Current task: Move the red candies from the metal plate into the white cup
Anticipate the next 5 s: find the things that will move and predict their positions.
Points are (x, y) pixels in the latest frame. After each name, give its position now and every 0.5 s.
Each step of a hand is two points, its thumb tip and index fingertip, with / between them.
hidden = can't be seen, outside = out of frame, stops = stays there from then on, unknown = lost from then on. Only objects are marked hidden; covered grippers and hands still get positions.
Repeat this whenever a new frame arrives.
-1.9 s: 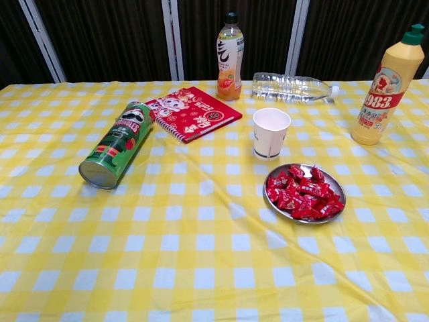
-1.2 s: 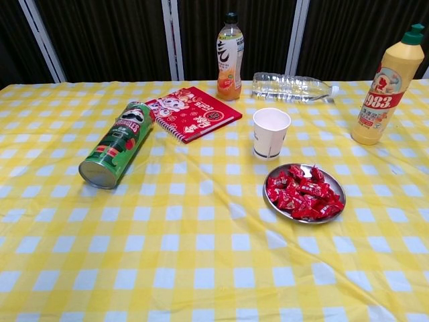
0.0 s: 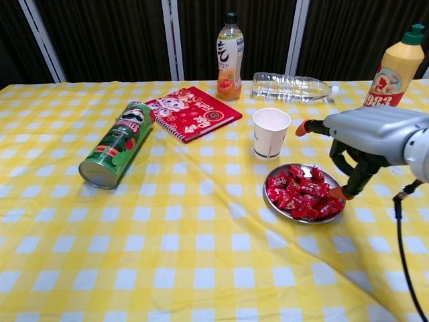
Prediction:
red wrapped candy: (296, 173) (296, 173) (296, 174) (302, 188) (298, 188) (293, 158) (276, 115) (261, 94) (259, 100) hidden hidden
red wrapped candy: (314, 189) (314, 189) (314, 189) (314, 197) (309, 199) (302, 172) (289, 129) (273, 109) hidden hidden hidden
red wrapped candy: (304, 213) (304, 213) (304, 213) (304, 215) (294, 218) (291, 217) stops
red wrapped candy: (306, 202) (306, 202) (306, 202) (309, 203) (315, 210) stops
red wrapped candy: (328, 196) (328, 196) (328, 196) hidden hidden (324, 188) stops
robot hand: (330, 193)/(298, 134) (317, 199)/(295, 156) (315, 206)/(294, 164) (314, 210)/(299, 181) (298, 199)/(294, 180) (289, 169)/(288, 154) (271, 125)/(273, 111) (257, 105)/(259, 93) (259, 110)/(257, 97) (263, 110)/(259, 95) (274, 125)/(265, 102)

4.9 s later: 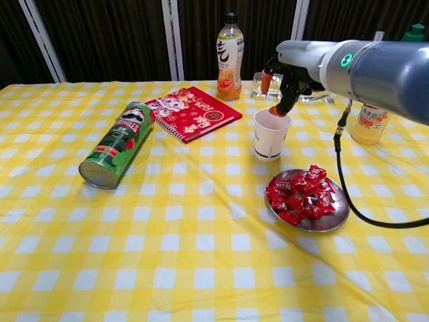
red wrapped candy: (280, 202) (280, 202) (280, 202) (285, 199) (296, 191) (292, 153) (286, 110) (276, 90) (272, 110) hidden hidden
red wrapped candy: (291, 217) (291, 217) (291, 218) (292, 216) (296, 203) (293, 162) (286, 120) (277, 99) (275, 114) hidden hidden
red wrapped candy: (313, 211) (313, 211) (313, 211) (315, 212) (327, 215) stops
robot hand: (270, 110)/(264, 93) (288, 187)/(267, 138) (295, 210)/(277, 165) (298, 218)/(286, 180) (297, 208)/(295, 187) (291, 169)/(291, 151) (284, 127)/(284, 109) (277, 105)/(276, 90) (275, 118)/(271, 104) (272, 121)/(265, 103) (289, 134)/(277, 106)

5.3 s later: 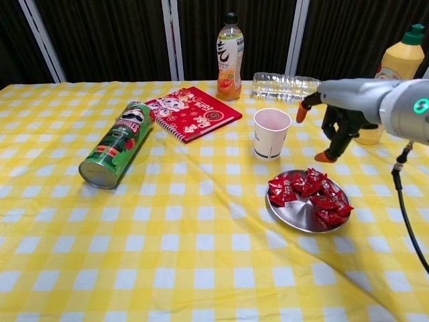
red wrapped candy: (315, 178) (315, 178) (316, 180) (327, 187) (322, 186) (307, 135) (289, 98) (275, 108) (270, 122) stops
red wrapped candy: (329, 217) (329, 217) (325, 213) (321, 208) (305, 201) (306, 210) stops
robot hand: (316, 158)/(299, 121) (328, 211)/(310, 168) (326, 219)/(309, 174) (326, 216)/(319, 187) (317, 197)/(314, 186) (303, 147)/(299, 136) (286, 111)/(283, 100) (278, 115)/(273, 104) (271, 121)/(264, 106) (287, 139)/(277, 113) (315, 174)/(300, 136)

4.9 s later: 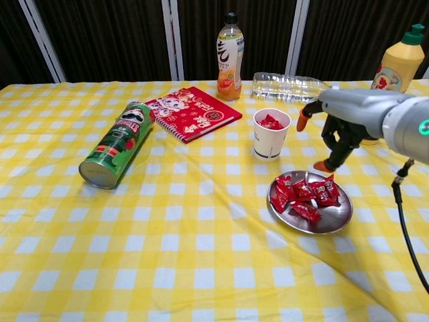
red wrapped candy: (306, 211) (306, 211) (304, 209) (301, 199) (300, 190) (302, 163) (290, 111) (273, 106) (272, 116) (270, 120) (270, 121)
red wrapped candy: (303, 191) (303, 191) (303, 191) (308, 191) (311, 190) stops
red wrapped candy: (280, 202) (280, 202) (280, 202) (284, 206) stops
robot hand: (315, 166)/(300, 129) (314, 208)/(300, 164) (304, 214)/(293, 174) (298, 203)/(292, 184) (295, 194)/(292, 184) (296, 166)/(293, 158) (282, 111)/(280, 103) (267, 105)/(265, 99) (262, 119)/(258, 101) (262, 122)/(256, 96) (289, 153)/(279, 125)

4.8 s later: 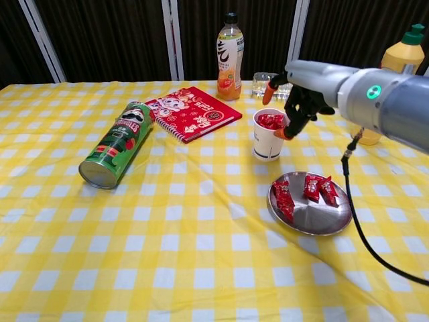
red wrapped candy: (312, 188) (312, 188) (312, 187) (316, 191) (320, 193) (314, 184) (295, 144) (276, 117) (269, 118) (268, 121) (267, 121)
red wrapped candy: (328, 191) (328, 191) (328, 191) (332, 197) (335, 202) stops
robot hand: (275, 133)/(265, 103) (311, 183)/(300, 158) (323, 199)/(312, 174) (316, 202)/(311, 183) (313, 200)/(311, 188) (306, 185)/(305, 179) (287, 146)/(286, 139) (269, 118)/(268, 112) (258, 118)/(253, 102) (261, 121)/(254, 97) (285, 153)/(277, 128)

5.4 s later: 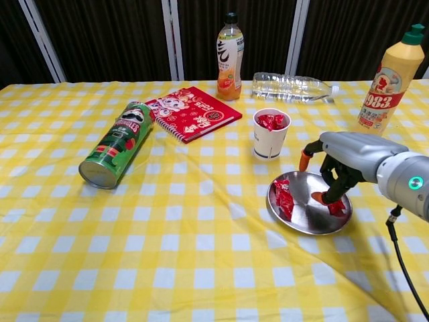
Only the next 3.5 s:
red wrapped candy: (334, 201) (334, 201) (339, 200) (321, 159) (300, 116) (283, 104) (280, 110) (282, 115)
robot hand: (312, 195)/(302, 170) (329, 207)/(320, 184) (335, 208)/(334, 193) (318, 167)/(316, 152) (296, 124)/(296, 110) (280, 110)/(279, 100) (276, 109)/(272, 100) (292, 96)/(284, 85)

